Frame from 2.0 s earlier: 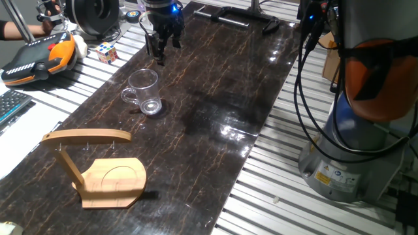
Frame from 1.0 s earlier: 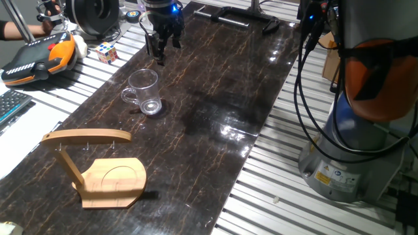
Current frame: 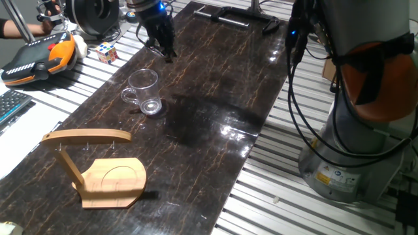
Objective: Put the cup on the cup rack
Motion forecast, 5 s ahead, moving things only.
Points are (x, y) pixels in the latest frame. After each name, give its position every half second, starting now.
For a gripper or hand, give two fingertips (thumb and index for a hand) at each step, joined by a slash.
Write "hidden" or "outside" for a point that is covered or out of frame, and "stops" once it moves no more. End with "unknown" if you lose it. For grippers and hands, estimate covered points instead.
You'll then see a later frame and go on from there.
robot gripper: (168, 62)/(175, 56) (170, 61)/(174, 57) (169, 61)/(174, 58) (169, 61)/(175, 58) (164, 64)/(172, 57) (150, 67)/(160, 58) (150, 67)/(159, 59) (147, 68)/(157, 60) (146, 73)/(154, 65) (148, 78)/(152, 73) (146, 80)/(149, 76)
human hand: (52, 24)/(57, 8) (52, 23)/(57, 8) (47, 10)/(51, 2) outside outside outside outside outside outside (28, 8)/(33, 2) (25, 7)/(30, 1)

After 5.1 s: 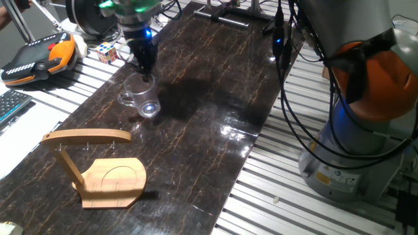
clear plastic mug: (142, 95) (137, 97) (137, 99) (138, 100) (138, 101) (139, 101) (139, 100) (138, 100) (133, 101) (114, 102) (110, 104)
robot gripper: (146, 81)/(148, 76) (142, 82)/(145, 78) (144, 84)/(146, 79) (144, 85)/(147, 81) (144, 86)/(146, 81) (145, 86)/(147, 81) (145, 86)/(147, 81) (144, 86)/(146, 81) (140, 85)/(142, 81) (121, 85)/(123, 80) (118, 88)/(120, 83)
human hand: (25, 7)/(29, 1) outside outside outside outside outside outside (46, 3)/(51, 0) (42, 4)/(48, 0) outside outside

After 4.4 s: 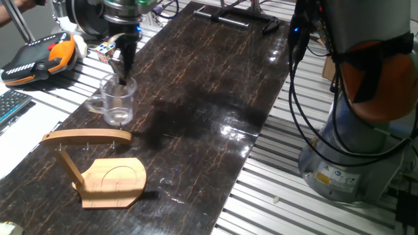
clear plastic mug: (115, 101) (111, 104) (107, 107) (105, 109) (107, 113) (108, 118) (109, 122) (108, 124) stops
robot gripper: (122, 84)/(124, 80) (118, 87)/(120, 82) (115, 90)/(117, 85) (113, 92)/(115, 87) (114, 97)/(116, 91) (115, 101)/(117, 95) (116, 105)/(118, 99) (116, 107)/(118, 102) stops

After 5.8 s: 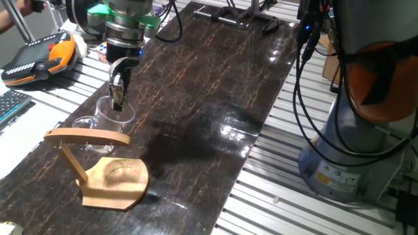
clear plastic mug: (107, 125) (110, 122) (113, 120) (116, 117) (117, 121) (117, 123) (113, 128) (106, 137) (104, 143) (102, 149) (102, 151)
robot gripper: (118, 110)/(120, 104) (120, 107)/(121, 102) (121, 105)/(123, 99) (123, 102)/(125, 96) (124, 105)/(126, 99) (124, 108)/(126, 102) (124, 107)/(127, 100) (123, 101)/(129, 92) (124, 91)/(129, 83) (125, 82)/(129, 73) (127, 77)/(130, 69)

